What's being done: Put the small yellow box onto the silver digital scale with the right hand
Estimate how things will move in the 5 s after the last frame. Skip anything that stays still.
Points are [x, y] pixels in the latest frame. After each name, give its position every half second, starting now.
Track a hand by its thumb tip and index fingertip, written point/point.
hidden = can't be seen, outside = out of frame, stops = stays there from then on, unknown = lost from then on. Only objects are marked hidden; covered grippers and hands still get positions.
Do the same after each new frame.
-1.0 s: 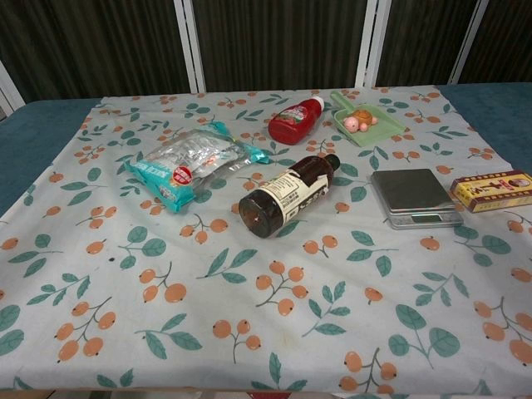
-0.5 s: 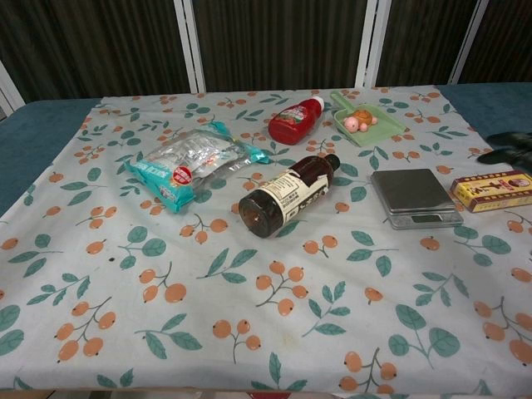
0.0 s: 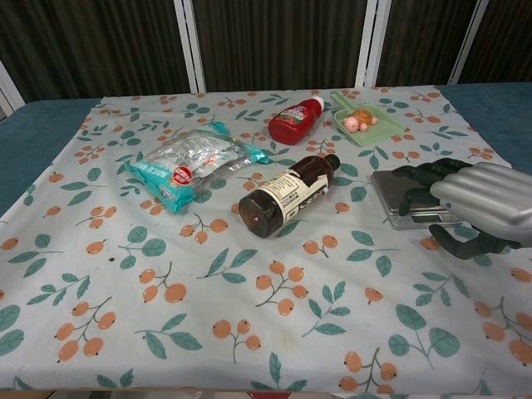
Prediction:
small yellow box: [496, 190] [496, 190] [496, 190] [496, 190] [496, 190] [496, 190] [496, 190] [496, 188] [489, 169] [445, 142] [426, 161]
right robot hand: [432, 228]/[402, 214] [432, 230]/[406, 218] [427, 230]/[400, 219] [426, 234]/[398, 220] [447, 216]/[409, 177] [516, 209]/[479, 158] [517, 211]/[488, 169] [502, 203]/[478, 172] [495, 185]/[474, 153] [453, 158]/[431, 126] [434, 176]/[412, 145]

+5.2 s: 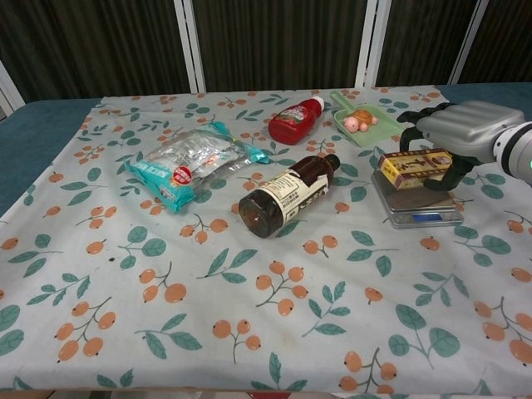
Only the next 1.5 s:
small yellow box: [419, 168] [420, 184] stops
right robot hand: [426, 183]/[404, 152] [439, 199]/[402, 142] [530, 155]/[490, 97] outside

